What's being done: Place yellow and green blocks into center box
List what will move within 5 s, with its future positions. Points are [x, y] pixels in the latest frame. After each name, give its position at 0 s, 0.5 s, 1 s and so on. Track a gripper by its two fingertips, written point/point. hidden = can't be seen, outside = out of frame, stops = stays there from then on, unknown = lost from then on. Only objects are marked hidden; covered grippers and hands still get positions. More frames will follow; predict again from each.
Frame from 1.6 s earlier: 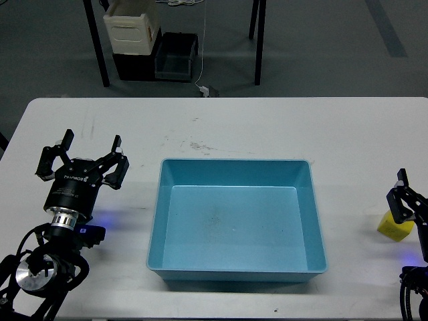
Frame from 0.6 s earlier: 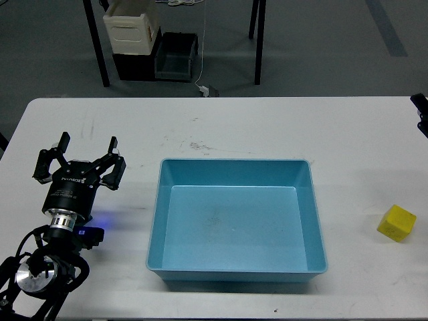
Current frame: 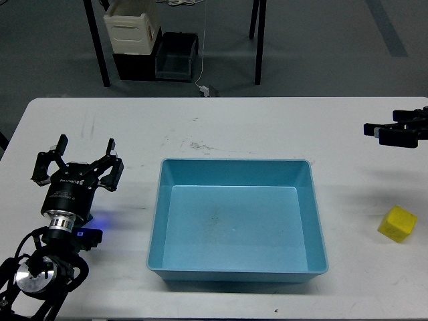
yellow block: [397, 223] [397, 223] [397, 223] [397, 223] [395, 218] [367, 176] [287, 127] [256, 196] [250, 227] stops
left gripper: [64, 136]/[112, 140] [61, 137]/[109, 140] [59, 138]/[107, 140] [59, 140]/[107, 142] [59, 142]/[106, 144] [57, 142]/[105, 144] [51, 139]/[99, 141] [36, 133]/[86, 135] [23, 114]/[67, 119] [3, 63]/[15, 73] [22, 45]/[42, 74]
right gripper: [365, 129]/[395, 116] [372, 177]/[397, 156] [378, 225]/[399, 196] [386, 235]/[403, 206] [390, 228]/[403, 208] [361, 186]/[376, 165] [283, 141]/[297, 113] [255, 208]/[261, 179] [238, 221]/[244, 191] [182, 158]/[201, 128] [191, 102]/[215, 82]

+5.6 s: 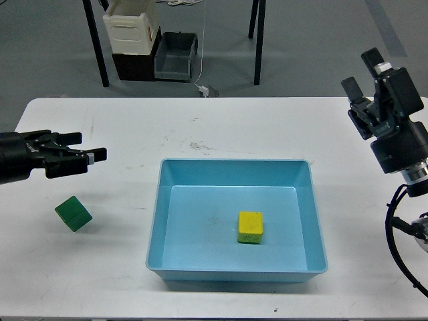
green block: [74, 213] [74, 213] [74, 213] [74, 207] [74, 195] [89, 167] [142, 147] [187, 195] [192, 219] [189, 235] [189, 235]
left gripper: [80, 138]/[105, 154] [82, 175]/[103, 201] [70, 192]/[91, 219] [70, 190]/[90, 214] [70, 184]/[88, 203] [83, 161]/[102, 179] [134, 141]/[153, 163] [183, 183]/[192, 209] [201, 186]/[209, 216] [213, 127]/[230, 164] [133, 6]/[170, 54]
right gripper: [347, 81]/[369, 52] [396, 102]/[427, 77] [404, 110]/[427, 88] [403, 112]/[427, 91] [404, 113]/[427, 91] [405, 115]/[427, 93] [409, 118]/[427, 97] [411, 120]/[427, 98] [407, 119]/[427, 97] [388, 110]/[424, 84] [357, 105]/[416, 76]

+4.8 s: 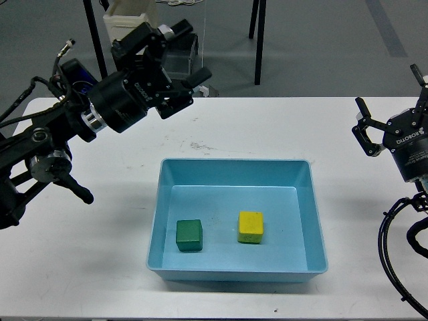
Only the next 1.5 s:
left gripper: [189, 25]/[209, 72] [113, 44]/[154, 79] [85, 99]/[132, 114] [73, 128]/[121, 132]
right gripper: [358, 99]/[414, 66] [366, 123]/[420, 103] [379, 149]/[426, 140] [386, 160]/[427, 157]

